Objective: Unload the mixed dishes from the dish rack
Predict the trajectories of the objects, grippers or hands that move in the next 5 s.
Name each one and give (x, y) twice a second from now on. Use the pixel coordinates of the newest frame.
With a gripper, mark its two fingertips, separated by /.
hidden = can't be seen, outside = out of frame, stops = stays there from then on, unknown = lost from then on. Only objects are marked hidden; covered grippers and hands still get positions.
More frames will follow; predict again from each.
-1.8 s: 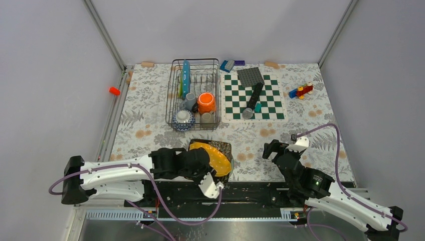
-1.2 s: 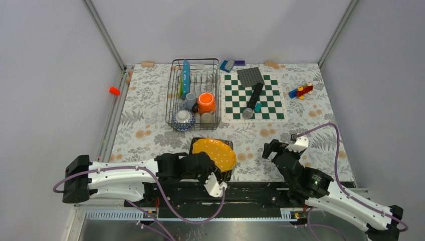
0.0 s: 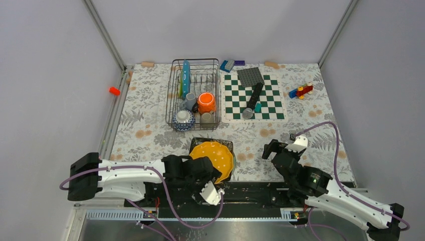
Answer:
robot's left gripper: (212, 172)/(200, 189) (223, 157)/(213, 178) (230, 89)/(247, 108) (189, 73)/(209, 71) (178, 85)/(194, 79) (184, 79)/(199, 75) (185, 83)/(199, 80) (186, 83)/(189, 82) (183, 82)/(187, 81) (183, 77)/(187, 76) (191, 78)/(195, 78)

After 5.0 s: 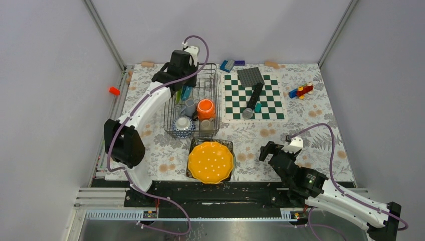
blue dotted plate: (189, 81) (193, 79) (204, 77) (216, 88) (228, 116) (230, 120) (230, 118) (232, 119) (238, 117) (257, 104) (252, 119)
robot's left gripper: (192, 78)/(195, 79) (197, 76)/(201, 78) (207, 85)/(209, 88) (218, 94)/(220, 98) (227, 127)/(227, 131) (229, 133)/(228, 137) (230, 132)/(229, 135) (230, 130)/(230, 133) (232, 121)/(234, 140) (227, 120)/(244, 140) (182, 109)/(201, 107)
robot's right gripper: (262, 147)/(280, 150) (262, 146)/(281, 150) (262, 146)/(281, 149) (263, 145)/(280, 148) (264, 137)/(279, 142) (249, 123)/(264, 128) (242, 116)/(255, 124) (242, 116)/(245, 119) (251, 116)/(253, 119) (271, 104)/(273, 107) (265, 117)/(267, 119)

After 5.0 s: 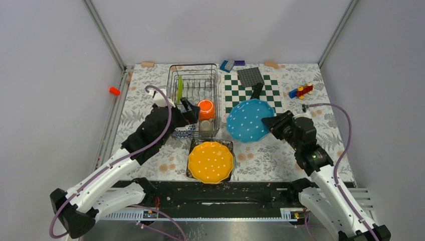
blue dotted plate: (251, 120) (229, 145) (220, 154) (213, 162) (215, 160) (218, 159) (213, 159) stops
robot's left gripper: (180, 110)/(199, 107) (169, 123)/(187, 118) (166, 126)/(184, 121) (164, 127)/(182, 122) (164, 127)/(182, 122) (163, 126)/(181, 121) (163, 127)/(181, 121) (163, 127)/(182, 122) (165, 124)/(184, 119) (167, 89)/(185, 84) (177, 82)/(184, 81)
robot's right gripper: (263, 118)/(265, 121) (240, 138)/(242, 139) (228, 153)/(230, 155) (221, 153)/(224, 155) (222, 154)/(229, 157) (228, 155)/(239, 157) (226, 161)/(238, 159) (222, 167)/(234, 162) (222, 160)/(238, 153) (237, 152)/(255, 149) (239, 150)/(257, 147)

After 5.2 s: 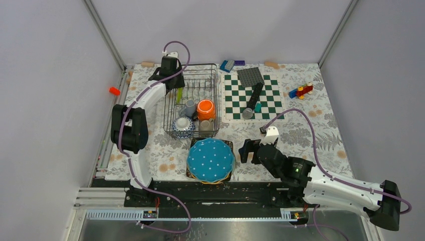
lime green plate: (179, 89) (178, 85) (200, 86) (215, 113) (220, 126) (223, 128) (225, 128) (231, 128) (233, 139) (231, 154) (215, 164)
robot's left gripper: (178, 83)/(182, 83) (181, 81)/(182, 81) (201, 77)/(202, 77) (214, 124)/(214, 125) (222, 138)/(222, 139) (225, 140)/(225, 141) (228, 141)/(228, 142) (235, 130)/(229, 149) (223, 125)/(232, 146) (177, 109)/(198, 110) (173, 117)/(193, 116)
robot's right gripper: (240, 149)/(258, 147) (240, 149)/(258, 147) (241, 149)/(259, 147) (244, 140)/(260, 144) (241, 125)/(255, 130) (236, 126)/(244, 129) (238, 129)/(242, 131) (242, 126)/(242, 126) (258, 134)/(259, 134) (242, 148)/(242, 148) (223, 155)/(223, 155)

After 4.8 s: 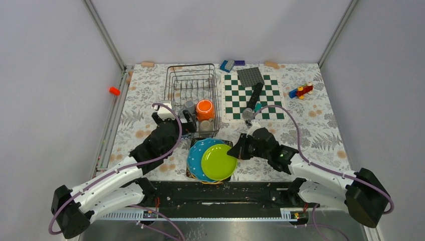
lime green plate: (218, 162) (211, 166) (213, 164) stops
robot's left gripper: (174, 116)/(194, 114) (174, 118)/(194, 116) (176, 120)/(196, 120) (184, 108)/(203, 112) (195, 104)/(213, 110) (197, 105)/(214, 112) (196, 107)/(213, 114) (198, 106)/(213, 113) (202, 108)/(213, 113) (202, 111)/(213, 117) (203, 109)/(211, 113)
robot's right gripper: (228, 153)/(228, 153) (217, 157)/(220, 156) (217, 157)/(228, 155) (222, 151)/(238, 147) (236, 146)/(253, 144) (241, 147)/(258, 145) (242, 147)/(259, 145) stops

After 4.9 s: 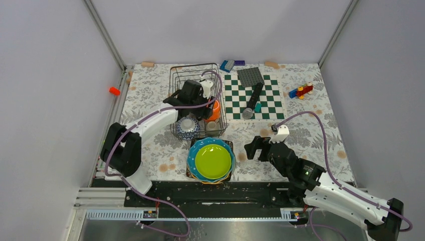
orange mug: (211, 110) (211, 110) (211, 110) (211, 110) (209, 101) (207, 94) (210, 105) (213, 113) (214, 116) (218, 120) (222, 126)
robot's left gripper: (202, 109)/(212, 114) (202, 101)/(216, 110) (205, 98)/(219, 107) (205, 104)/(218, 113) (206, 106)/(218, 114) (196, 86)/(212, 93) (209, 104)/(217, 108) (217, 108)/(215, 117) (221, 111)/(218, 119) (224, 114)/(220, 123) (222, 119)/(224, 129)
robot's right gripper: (245, 146)/(263, 144) (244, 145)/(262, 144) (244, 145)/(262, 144) (244, 145)/(262, 144) (245, 146)/(262, 145) (242, 143)/(258, 142) (223, 139)/(235, 133) (217, 137)/(225, 129) (213, 141)/(217, 129) (214, 136)/(215, 134) (227, 137)/(228, 135)

